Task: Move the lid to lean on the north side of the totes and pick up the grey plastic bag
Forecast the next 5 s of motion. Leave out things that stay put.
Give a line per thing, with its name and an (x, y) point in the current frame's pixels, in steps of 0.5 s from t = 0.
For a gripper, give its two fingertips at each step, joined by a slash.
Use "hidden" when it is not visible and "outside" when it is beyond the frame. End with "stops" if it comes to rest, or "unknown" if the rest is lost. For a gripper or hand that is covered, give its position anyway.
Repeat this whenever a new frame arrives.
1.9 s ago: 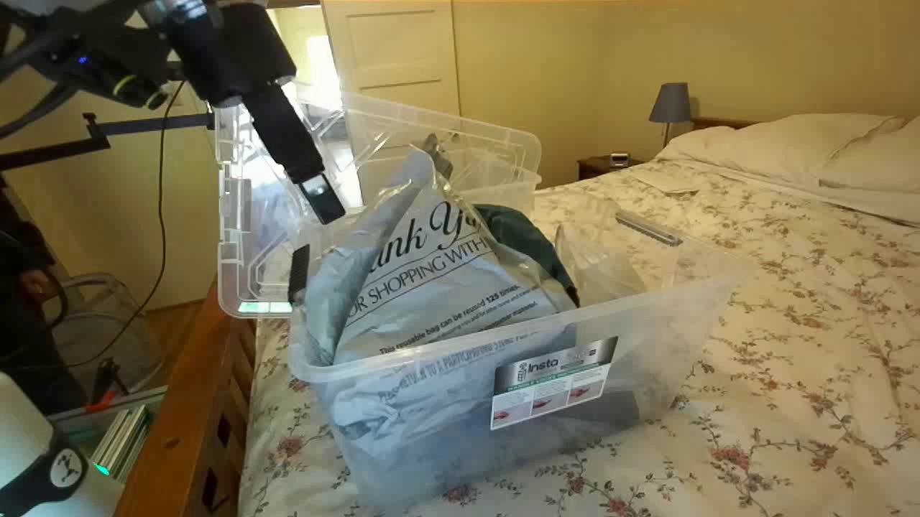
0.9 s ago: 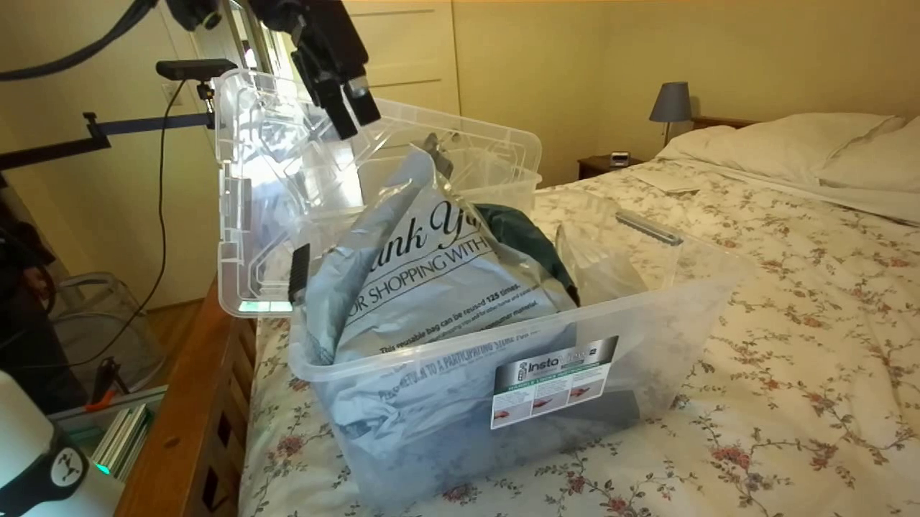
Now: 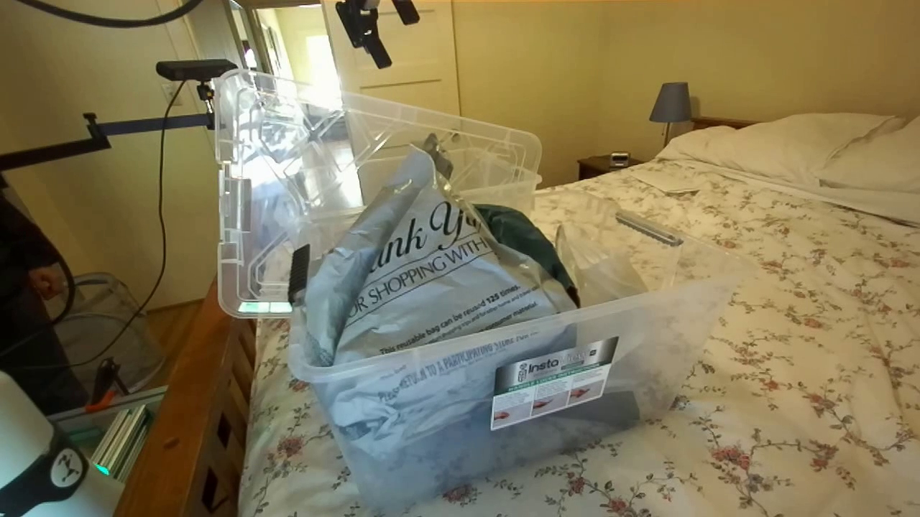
clear plastic lid: (371, 205) (371, 205) (371, 205) (371, 205) (371, 205) (374, 203) (386, 152) (383, 88) (374, 85) (413, 69) (443, 65)
gripper: (412, 22)/(388, 64) (408, 53)/(382, 85) (428, 64)/(399, 85) (445, 106)/(418, 123) (410, 141)/(396, 144) (402, 139)/(396, 140) (408, 72)/(403, 75) outside outside outside (427, 1)/(420, 9)

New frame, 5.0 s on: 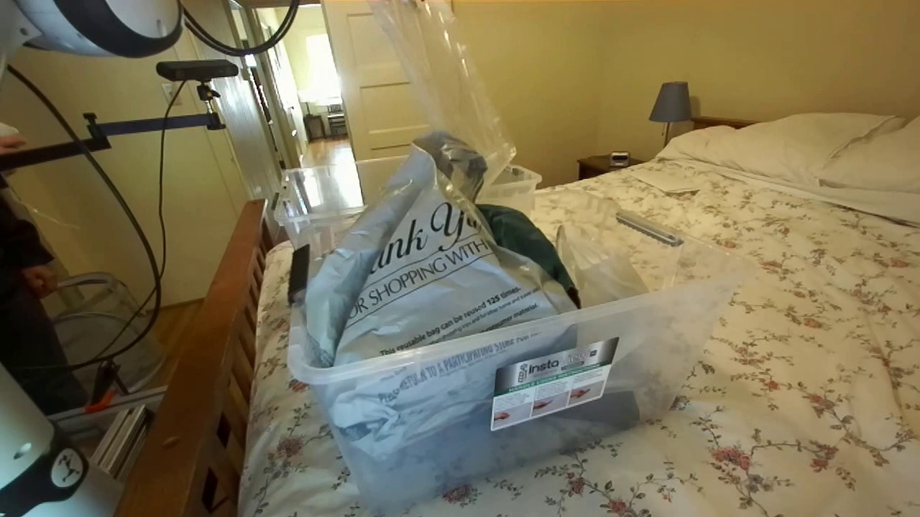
clear plastic lid: (443, 65) (476, 64) (510, 63) (533, 82) (538, 102) (544, 129) (540, 165) (550, 193) (556, 204) stops
gripper: (427, 1)/(420, 9) (430, 3)/(423, 11) (452, 0)/(446, 9) (482, 27)/(477, 35) (490, 49)/(484, 55) (510, 83)/(503, 89) (495, 117)/(489, 121) (499, 99)/(482, 110) (505, 43)/(473, 68) outside/(446, 17) outside/(478, 24)

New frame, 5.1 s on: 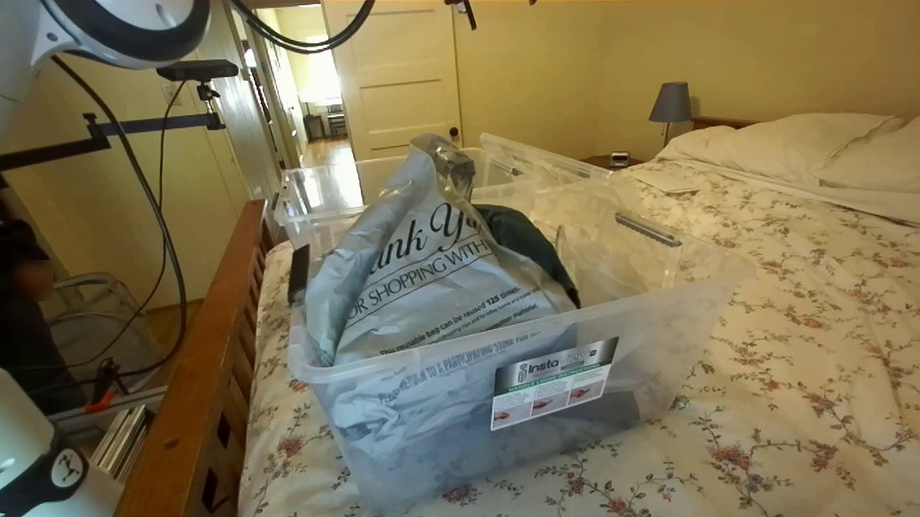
gripper: (532, 1)/(477, 26) outside/(512, 6) outside outside (519, 13)/(464, 38) (507, 76)/(471, 81) (521, 96)/(490, 93) (538, 92)/(507, 96) (502, 115)/(477, 116) (500, 86)/(472, 83) (498, 74)/(470, 71)

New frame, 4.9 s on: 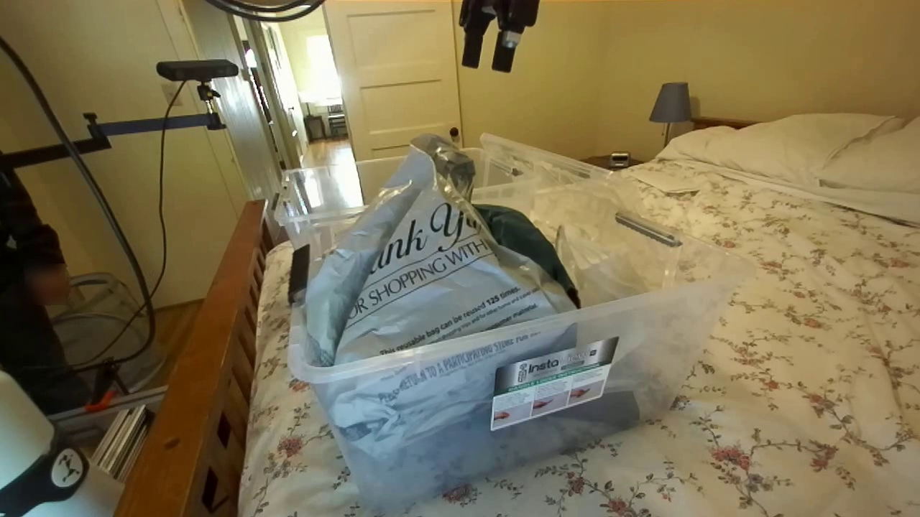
grey plastic bag: (428, 306) (428, 306) (428, 306) (428, 306) (428, 306) (428, 306) (427, 304) (422, 288) (417, 228) (414, 192) (418, 164)
green fabric bag: (463, 310) (463, 310) (463, 310) (463, 310) (463, 310) (463, 310) (463, 310) (460, 306) (457, 302) (454, 296) (454, 292)
gripper: (500, 72)/(472, 69) (485, 85)/(457, 81) (472, 91)/(443, 86) (440, 149)/(410, 136) (451, 176)/(420, 161) (450, 182)/(432, 174) (437, 182)/(436, 181) (406, 117)/(406, 117) (401, 40)/(401, 40) (396, 2)/(395, 2) outside

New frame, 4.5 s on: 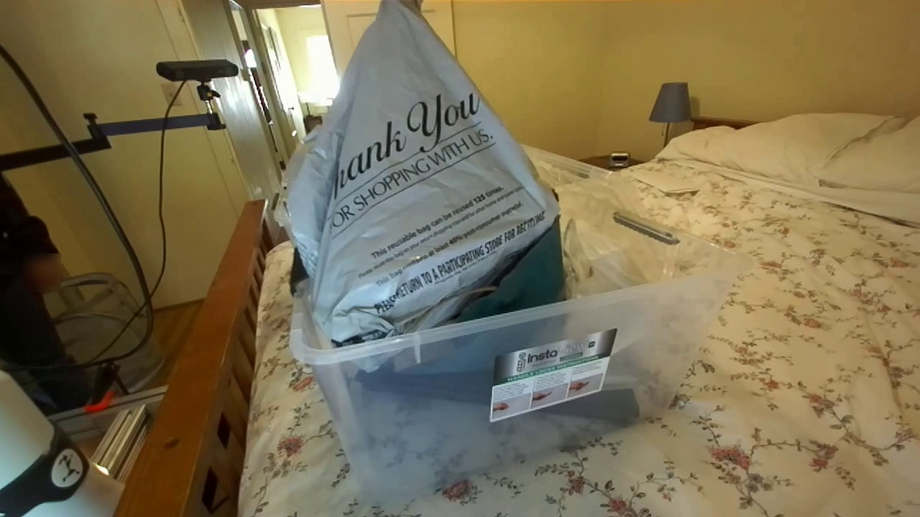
grey plastic bag: (414, 190) (418, 162) (422, 135) (425, 109) (422, 106) (419, 103) (421, 100) (451, 94) (467, 90) (473, 90) (474, 132)
green fabric bag: (454, 296) (454, 291) (454, 287) (454, 283) (453, 280) (451, 277) (451, 274) (455, 274) (459, 271) (461, 270) (464, 281)
gripper: (396, 2)/(395, 3) outside outside outside outside outside outside outside outside outside outside

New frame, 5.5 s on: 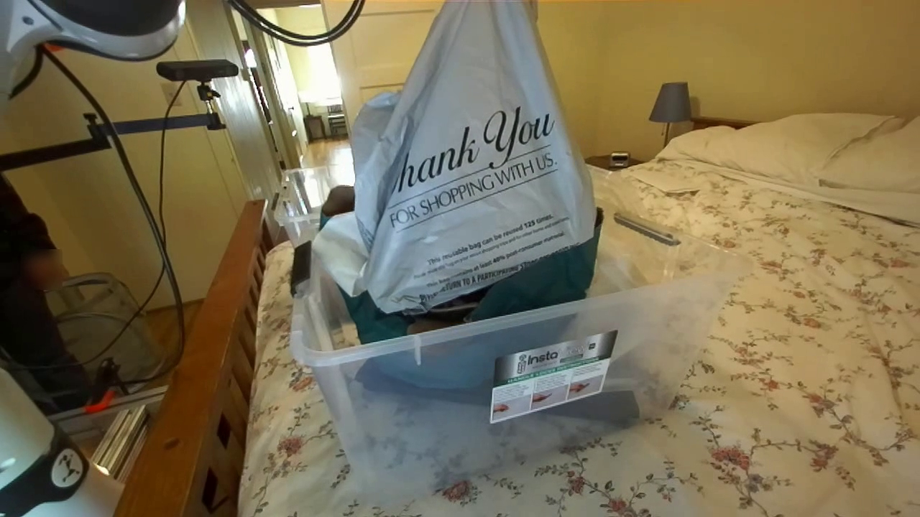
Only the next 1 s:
grey plastic bag: (471, 175) (471, 172) (506, 244)
green fabric bag: (466, 299) (463, 297) (446, 319)

